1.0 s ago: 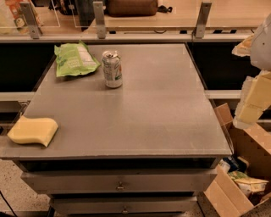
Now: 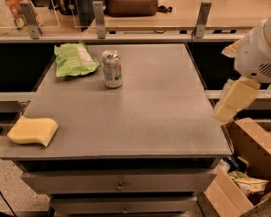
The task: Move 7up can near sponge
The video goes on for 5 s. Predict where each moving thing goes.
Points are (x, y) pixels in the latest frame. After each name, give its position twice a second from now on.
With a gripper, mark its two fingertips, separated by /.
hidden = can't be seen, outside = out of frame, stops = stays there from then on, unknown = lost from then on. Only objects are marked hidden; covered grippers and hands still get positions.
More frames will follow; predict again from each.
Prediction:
robot gripper with yellow fingers: (217, 121)/(223, 53) (193, 114)/(205, 49) (183, 108)/(195, 45) (165, 98)/(177, 40) (138, 86)/(151, 36) (117, 85)/(135, 40) (109, 84)/(131, 42) (108, 84)/(131, 43) (108, 86)/(133, 46) (112, 88)/(136, 51) (109, 86)/(133, 52)

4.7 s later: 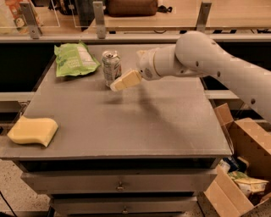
silver 7up can: (112, 70) (112, 70) (112, 70) (111, 70) (108, 69) (106, 67) (95, 67) (85, 69) (81, 73) (75, 78) (66, 86)
robot gripper with yellow fingers: (113, 88)/(137, 53) (108, 85)/(131, 51) (103, 82)/(124, 50) (98, 76)/(115, 50) (95, 70)/(108, 49) (93, 67)/(106, 48) (83, 69)/(95, 47) (73, 72)/(83, 48) (68, 76)/(80, 51) (61, 81)/(72, 56) (52, 89)/(63, 63)

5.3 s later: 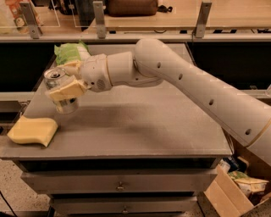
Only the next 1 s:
silver 7up can: (61, 90) (60, 95) (62, 98)
robot gripper with yellow fingers: (47, 94)/(58, 67) (46, 99)/(57, 72) (47, 101)/(59, 75)

